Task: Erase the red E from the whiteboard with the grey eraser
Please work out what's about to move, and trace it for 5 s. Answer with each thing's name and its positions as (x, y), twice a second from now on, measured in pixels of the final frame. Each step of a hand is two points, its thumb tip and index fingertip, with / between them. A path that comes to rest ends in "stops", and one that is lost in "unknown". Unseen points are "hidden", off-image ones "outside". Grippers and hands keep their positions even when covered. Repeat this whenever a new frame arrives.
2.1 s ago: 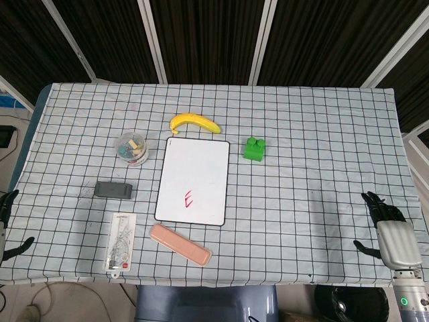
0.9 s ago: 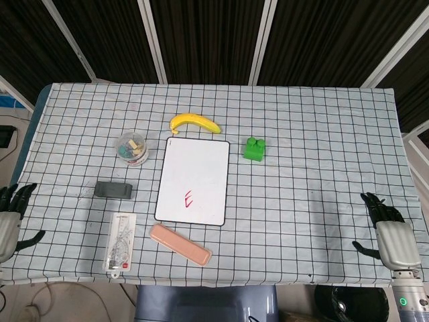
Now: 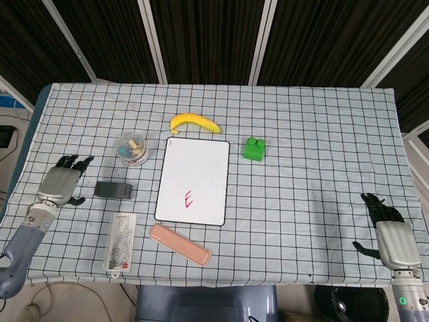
grey eraser: (113, 190) (113, 190) (113, 190) (113, 190) (114, 189) (114, 188) (130, 184) (155, 175) (178, 174) (185, 184) (193, 191)
left robot hand: (84, 199)/(93, 158) (100, 199)/(111, 167) (106, 200)/(116, 174) (108, 201)/(118, 177) (110, 200)/(120, 178) (112, 198)/(121, 177) (126, 193)/(136, 173) (151, 185)/(162, 163) (176, 185)/(187, 162) (182, 194)/(195, 171) (188, 200)/(203, 178)

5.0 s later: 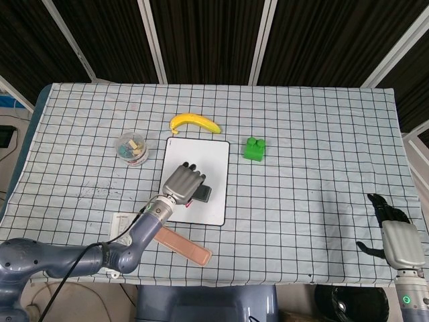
grey eraser: (193, 191) (197, 201) (191, 209) (188, 191) (188, 183) (183, 192) (156, 186) (124, 184) (116, 186) (121, 190) (122, 191)
left robot hand: (188, 200)/(203, 178) (191, 209)/(210, 189) (184, 219)/(204, 199) (183, 200)/(200, 179) (184, 193)/(199, 171) (178, 202)/(195, 181) (152, 196)/(166, 174) (122, 194)/(134, 172) (114, 197)/(126, 172) (119, 202)/(134, 171) (117, 198)/(133, 161)

